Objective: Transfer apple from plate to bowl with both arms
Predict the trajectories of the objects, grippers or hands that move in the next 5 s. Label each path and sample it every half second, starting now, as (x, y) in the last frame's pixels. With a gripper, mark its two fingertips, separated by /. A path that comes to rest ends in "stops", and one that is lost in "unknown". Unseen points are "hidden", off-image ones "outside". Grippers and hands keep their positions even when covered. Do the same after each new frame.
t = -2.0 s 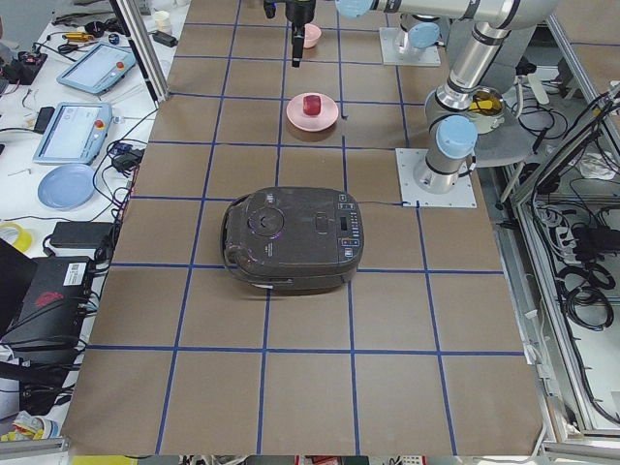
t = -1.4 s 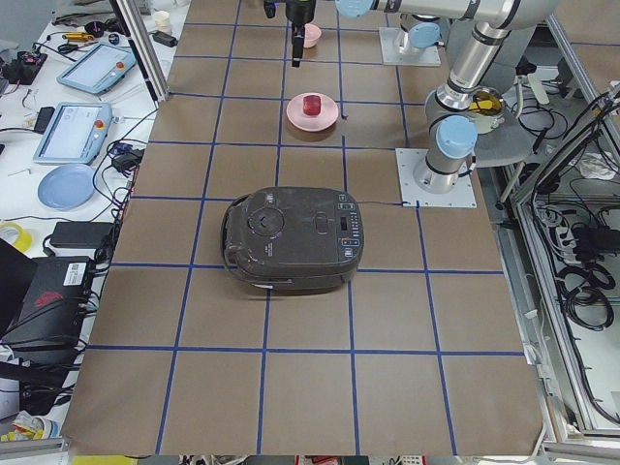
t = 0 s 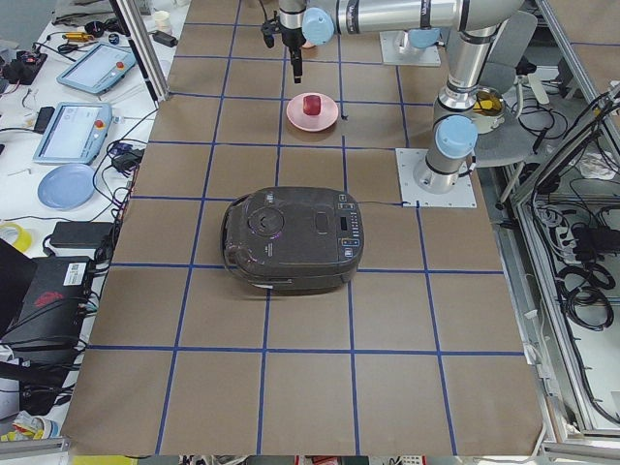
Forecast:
red apple: (312, 105) (312, 105) (312, 105) (311, 104) (306, 101) (290, 71) (289, 64) (290, 61) stops
black robot gripper: (297, 83)/(297, 75) (304, 95)/(304, 85) (311, 106)/(310, 95) (316, 115)/(315, 103) (311, 109)/(310, 100) (297, 81)/(296, 73) (297, 74)/(296, 66) (298, 71)/(297, 62) stops

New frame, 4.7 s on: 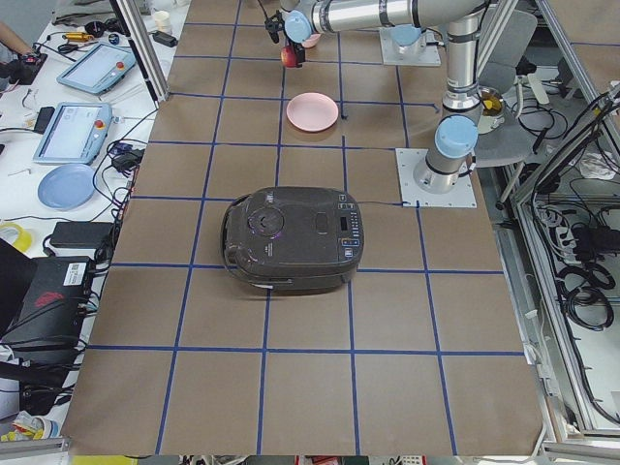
red apple: (290, 56) (289, 57) (288, 58) (288, 58) (290, 58) (291, 58) (295, 59) (304, 63) (305, 66) stops
small pink bowl: (307, 36) (305, 39) (303, 45) (304, 58) (306, 63) (308, 69) stops
black robot gripper: (298, 66)/(297, 58) (297, 67)/(296, 59) (296, 68)/(295, 60) (297, 68)/(296, 60) (299, 68)/(297, 60) (302, 68)/(299, 60) (306, 68)/(303, 61) (313, 70)/(310, 62) (310, 71)/(308, 63) (308, 72)/(306, 64) (304, 59)/(303, 52)

